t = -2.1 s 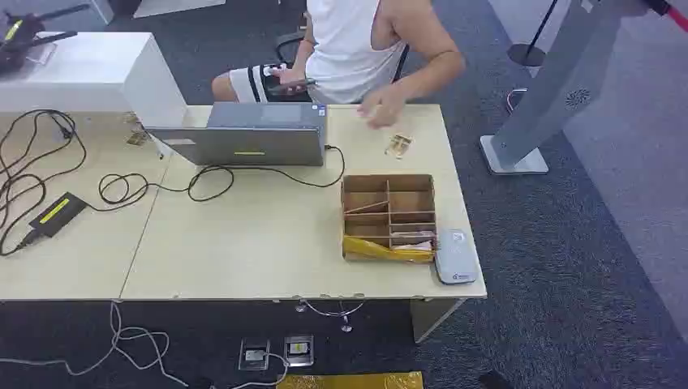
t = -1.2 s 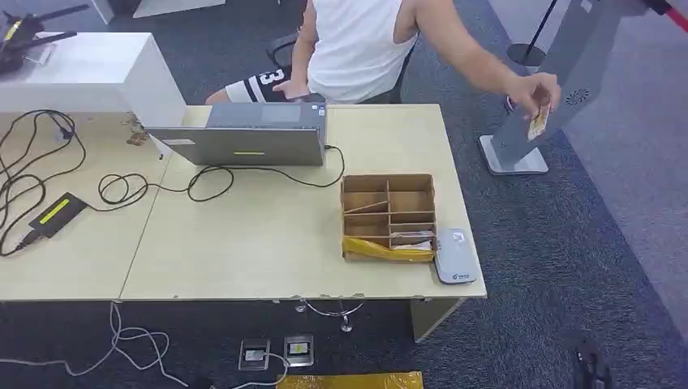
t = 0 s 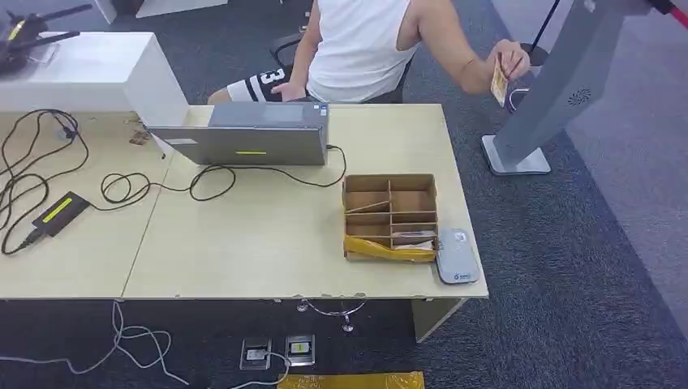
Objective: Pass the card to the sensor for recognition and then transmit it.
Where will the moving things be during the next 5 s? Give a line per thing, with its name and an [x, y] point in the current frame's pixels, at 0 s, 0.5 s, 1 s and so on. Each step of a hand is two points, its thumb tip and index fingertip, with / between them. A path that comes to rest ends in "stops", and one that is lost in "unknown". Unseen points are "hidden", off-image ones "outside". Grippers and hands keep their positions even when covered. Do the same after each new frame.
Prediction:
yellow patterned card: [499, 82] [515, 28] hidden hidden hidden [510, 62] [494, 93] [496, 145] [496, 192] [485, 228] [478, 236]
dark smartphone: hidden hidden hidden hidden hidden [284, 56] [283, 18] hidden hidden [287, 1] [285, 2]
human hand on the left: [271, 90]/[285, 104] [273, 89]/[286, 104] [273, 89]/[286, 104] [272, 90]/[286, 104] [271, 69]/[279, 87] [270, 43]/[270, 65] [271, 8]/[265, 15] [275, 0]/[268, 2] stops
human hand on the right: [496, 69]/[506, 73] [502, 25]/[513, 16] [487, 51]/[500, 50] [485, 59]/[501, 61] [440, 82]/[454, 87] [383, 110]/[394, 118] [366, 124]/[376, 135] [366, 130]/[375, 140] [367, 134]/[376, 142] stops
right robot hand: outside [629, 13]/[648, 0] [532, 43]/[542, 2] [510, 51]/[517, 19] [508, 56]/[513, 34] [506, 61]/[510, 48] [501, 88]/[506, 75] [505, 141]/[510, 128] [503, 189]/[507, 176] [490, 222]/[491, 211] [482, 235]/[477, 224]

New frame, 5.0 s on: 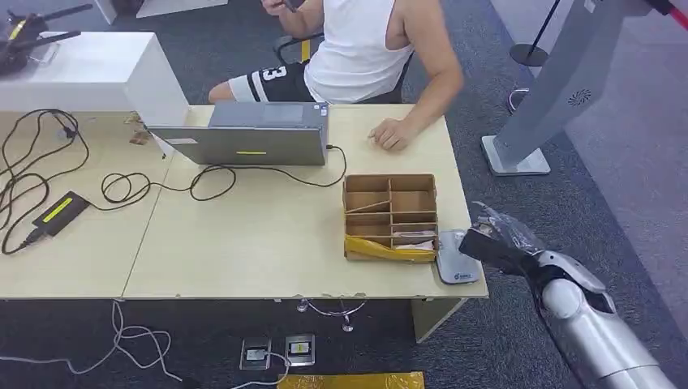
yellow patterned card: [478, 236] [472, 244] [471, 251] [475, 246] [487, 213] [511, 125] [495, 92] [447, 116] [399, 141] [389, 147] [388, 152]
human hand on the right: [369, 136]/[377, 144] [370, 136]/[378, 144] [371, 136]/[379, 144] [373, 135]/[381, 144] [383, 133]/[388, 141] [414, 114]/[419, 132] [424, 110]/[430, 131] [413, 122]/[419, 136] [401, 134]/[407, 141] [387, 139]/[392, 158] [383, 150]/[389, 163]
right robot hand: [482, 235]/[477, 224] [476, 243]/[469, 233] [475, 251]/[466, 240] [479, 245]/[470, 234] [492, 214]/[485, 201] [513, 129]/[510, 112] [512, 88]/[511, 61] [493, 97]/[495, 57] [475, 105]/[478, 53] [437, 116]/[458, 44] [410, 194]/[417, 126]

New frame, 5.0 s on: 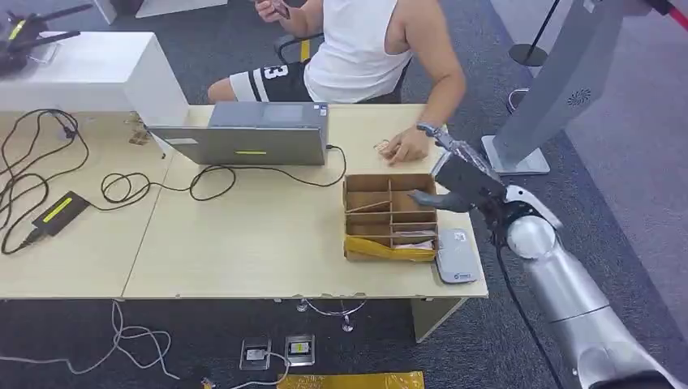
pale printed card: [413, 234] [413, 234] [413, 234] [413, 234] [413, 234] [413, 234] [413, 236] [413, 238] [413, 239] hidden [443, 121]
human hand on the right: [383, 150]/[389, 163] [383, 151]/[389, 163] [383, 151]/[389, 163] [383, 152]/[389, 163] [383, 152]/[389, 163] [383, 152]/[389, 163] [383, 152]/[389, 164] [383, 152]/[390, 164] [386, 149]/[390, 164] [402, 123]/[406, 142] [431, 98]/[443, 118]
right robot hand: [410, 194]/[417, 126] [412, 213]/[412, 152] [414, 232]/[406, 179] [418, 247]/[407, 196] [419, 251]/[416, 190] [418, 249]/[415, 194] [414, 246]/[410, 214] [412, 244]/[405, 232] [424, 213]/[419, 198] [448, 144]/[445, 123] [460, 112]/[459, 92]

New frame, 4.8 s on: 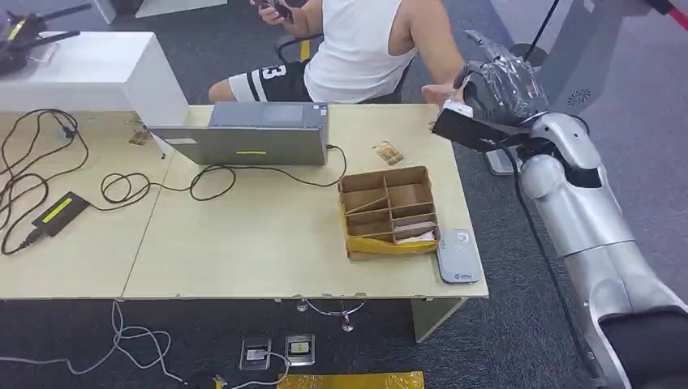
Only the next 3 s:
pale printed card: [443, 121] hidden hidden [456, 147] [436, 188] [415, 231] [414, 235]
dark smartphone: [275, 10] [275, 9] [271, 11] [268, 15] [269, 29] [271, 42] [269, 37]
human hand on the left: [264, 0]/[252, 3] [264, 0]/[251, 1] [264, 0]/[249, 7] [263, 1]/[249, 15] [260, 13]/[252, 33] [259, 26]/[254, 48] [258, 21]/[250, 41]
human hand on the right: [423, 89]/[432, 113] [444, 112]/[459, 125] [447, 123]/[460, 135] [451, 137]/[458, 150] [442, 175]/[439, 191] [422, 216]/[413, 233] [415, 219]/[407, 236]
right robot hand: [456, 109]/[454, 87] [467, 117]/[467, 100] [479, 112]/[485, 56] [529, 102]/[554, 20] [595, 91]/[643, 5] outside outside

